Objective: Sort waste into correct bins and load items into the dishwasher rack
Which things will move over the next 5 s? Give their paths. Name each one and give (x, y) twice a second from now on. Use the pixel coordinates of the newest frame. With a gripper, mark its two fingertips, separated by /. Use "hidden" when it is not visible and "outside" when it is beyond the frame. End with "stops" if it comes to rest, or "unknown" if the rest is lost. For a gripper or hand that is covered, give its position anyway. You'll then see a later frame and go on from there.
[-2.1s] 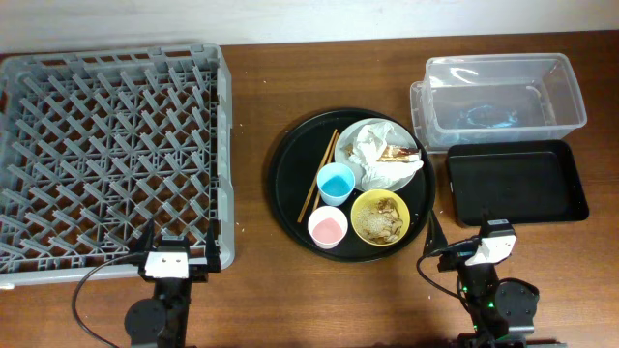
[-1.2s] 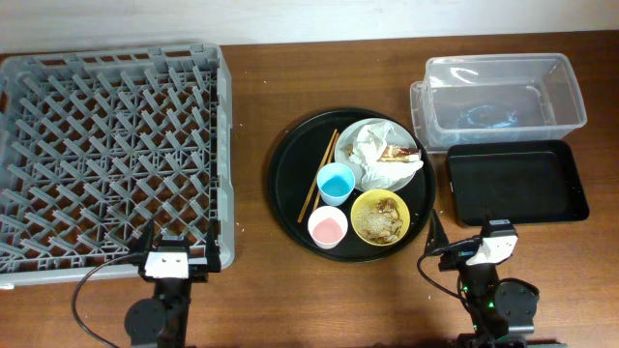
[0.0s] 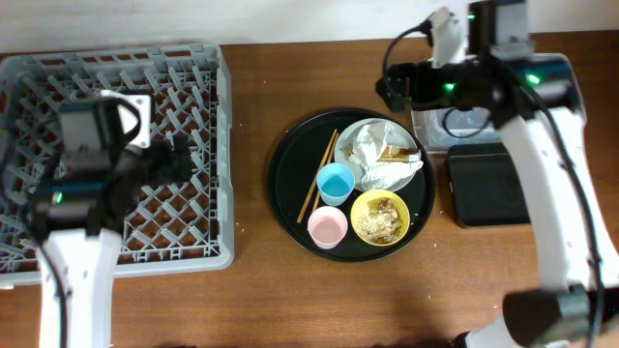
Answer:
crumpled white napkin: (381, 156) (381, 156) (381, 159) (381, 161) (451, 89) hidden hidden (481, 106) stops
gold-brown wrapper: (391, 154) (391, 154) (387, 156) (373, 164) (433, 81) hidden hidden (505, 91) (505, 91) (505, 91) hidden
yellow bowl: (380, 217) (380, 217) (380, 217) (380, 217) (380, 217) (380, 217) (380, 217) (380, 217) (385, 219) (389, 219) (421, 195)
food scraps: (380, 219) (380, 219) (380, 219) (380, 219) (380, 219) (380, 219) (380, 219) (380, 219) (385, 221) (389, 222) (422, 199)
robot's left gripper: (127, 148)/(185, 147) (154, 144)/(204, 141) (155, 146)/(204, 140) (151, 146)/(201, 141) (151, 146)/(201, 141) (151, 146)/(201, 141) (124, 135)/(175, 124) (91, 144)/(142, 125) stops
robot's right gripper: (375, 89)/(420, 86) (360, 116)/(404, 133) (361, 145)/(399, 161) (378, 164)/(378, 164) (444, 76)/(445, 76) (464, 75)/(491, 94) (381, 157)/(410, 157) (354, 199)/(379, 202) (351, 217)/(370, 218) (356, 221)/(368, 222) (366, 220)/(366, 220)

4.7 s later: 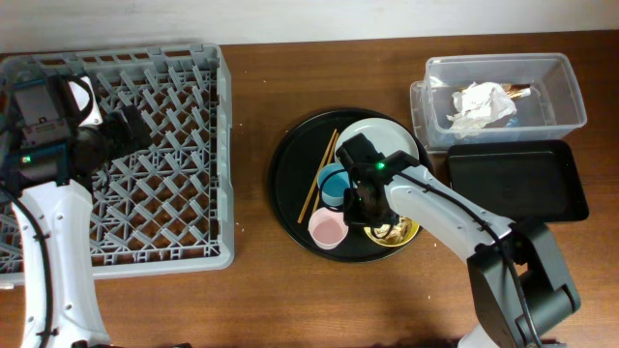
yellow bowl: (391, 218) (441, 179) (473, 161) (498, 155) (522, 151) (526, 152) (453, 190) (397, 219) (392, 222) (384, 222) (384, 222)
food scraps: (391, 221) (444, 184) (480, 177) (502, 186) (523, 194) (528, 195) stops
robot's left gripper: (91, 144)/(142, 125) (91, 144)/(142, 125) (91, 144)/(142, 125) (90, 144)/(142, 125) (91, 144)/(142, 125) (91, 144)/(142, 125) (90, 144)/(142, 125) (90, 144)/(142, 125) (90, 144)/(142, 125) (131, 144)/(174, 126) (289, 142)/(318, 145)
robot's right gripper: (362, 221)/(363, 221) (381, 180)/(382, 180) (500, 137)/(500, 137) (502, 144)/(502, 144) (549, 140)/(549, 140) (549, 139)/(549, 139) (436, 165)/(436, 166) (368, 212)/(368, 212) (358, 222)/(371, 220) (400, 149)/(421, 151) (429, 139)/(468, 148)

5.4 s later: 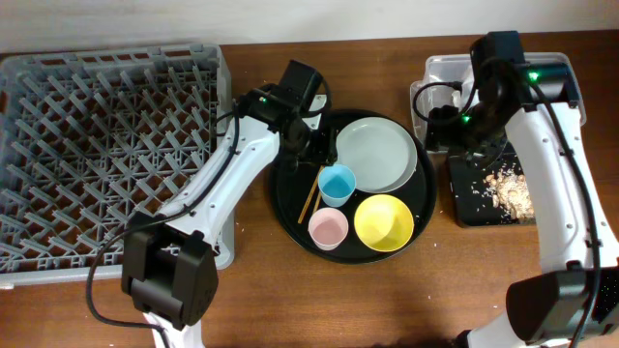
blue cup: (337, 185) (336, 184) (334, 167) (322, 117) (313, 108) (294, 116) (250, 145) (206, 173) (187, 198) (199, 208) (201, 208)
robot's left gripper: (311, 155)/(335, 156) (262, 151)/(285, 142) (269, 148)/(291, 138) (320, 127)/(320, 105) (317, 124)/(316, 105) (311, 121)/(310, 101) (304, 112)/(303, 98) (150, 159)/(179, 144) (170, 203)/(200, 193) (163, 178)/(210, 163) (161, 141)/(209, 125)
robot's right gripper: (424, 145)/(462, 154) (348, 174)/(365, 178) (358, 174)/(358, 174) (333, 115)/(333, 115) (328, 116)/(328, 116) (327, 116)/(327, 116) (337, 106)/(343, 114) (398, 106)/(413, 128) (399, 116)/(419, 138) (382, 144)/(406, 158) (341, 213)/(356, 210)

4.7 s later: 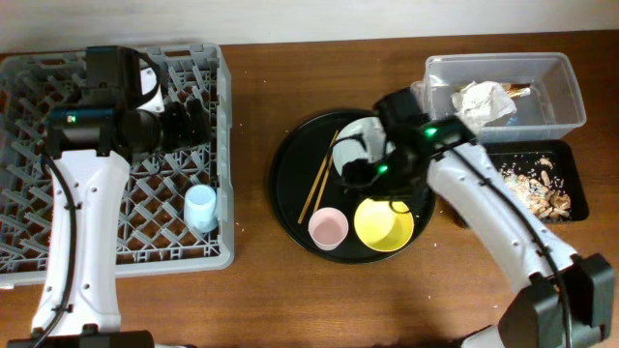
pink cup: (328, 228) (332, 225) (336, 158) (290, 130) (258, 111) (240, 115) (212, 134) (199, 153) stops
robot's left gripper: (160, 142)/(209, 126) (160, 141)/(209, 125) (192, 135)/(234, 119) (256, 107)/(265, 101) (258, 107)/(265, 102) (258, 107)/(264, 103) (183, 117)/(212, 107) (180, 151)/(210, 145) (161, 137)/(210, 127) (245, 123)/(296, 123) (336, 192)/(365, 198)
robot's right gripper: (341, 194)/(369, 194) (345, 215)/(351, 214) (359, 158)/(359, 158) (322, 94)/(322, 94) (286, 100)/(286, 100) (274, 106)/(275, 105) (355, 121)/(371, 140) (364, 141)/(391, 155) (366, 142)/(394, 156) (416, 196)/(444, 204) (432, 179)/(463, 192)

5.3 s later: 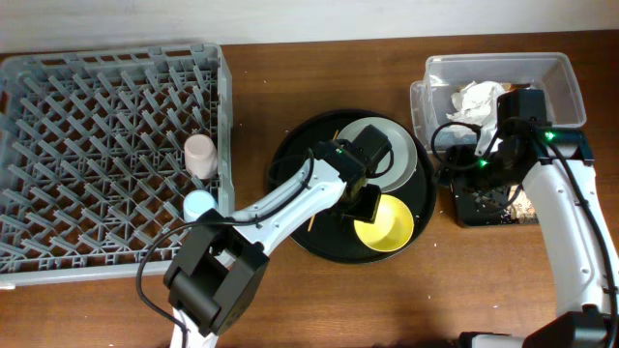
yellow bowl: (384, 222) (385, 223) (331, 175) (189, 74) (161, 72) (176, 74) (190, 83) (198, 94) stops
pale grey plate: (374, 155) (374, 155) (374, 155) (374, 155) (374, 155) (374, 155) (374, 155) (374, 155) (374, 155) (377, 156) (342, 98)
robot's left gripper: (346, 209)/(372, 215) (356, 225)/(361, 226) (329, 173)/(329, 173) (148, 74)/(148, 74) (146, 76)/(146, 76) (158, 80)/(158, 80) (171, 80)/(195, 78) (278, 99)/(318, 107) (336, 125)/(362, 135) (344, 138)/(349, 139) (344, 123)/(344, 123)

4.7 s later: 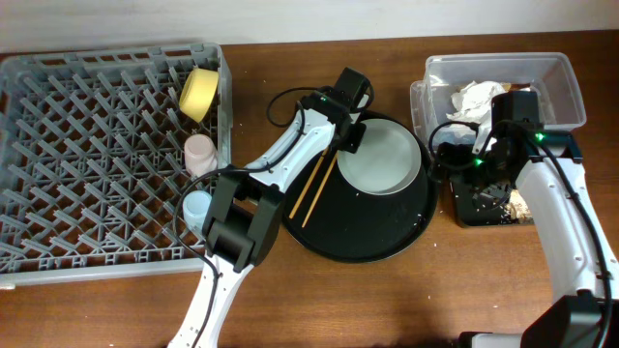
pale grey plate: (379, 157) (318, 59) (193, 22) (123, 40) (127, 56) (125, 61) (139, 88) (145, 96) stops
wooden chopstick: (312, 174) (312, 174) (312, 174) (312, 174) (312, 174) (312, 174) (312, 174) (312, 174) (312, 174) (312, 174) (181, 131)
robot's left gripper: (347, 138)/(347, 138) (300, 74)/(300, 74) (204, 40)/(204, 40) (100, 69)/(100, 69) (101, 52)/(101, 52) (104, 62)/(104, 62) (99, 71)/(143, 74) (278, 116)/(316, 128) (309, 169)/(319, 171) (315, 174)/(315, 174) (187, 115)/(187, 115)

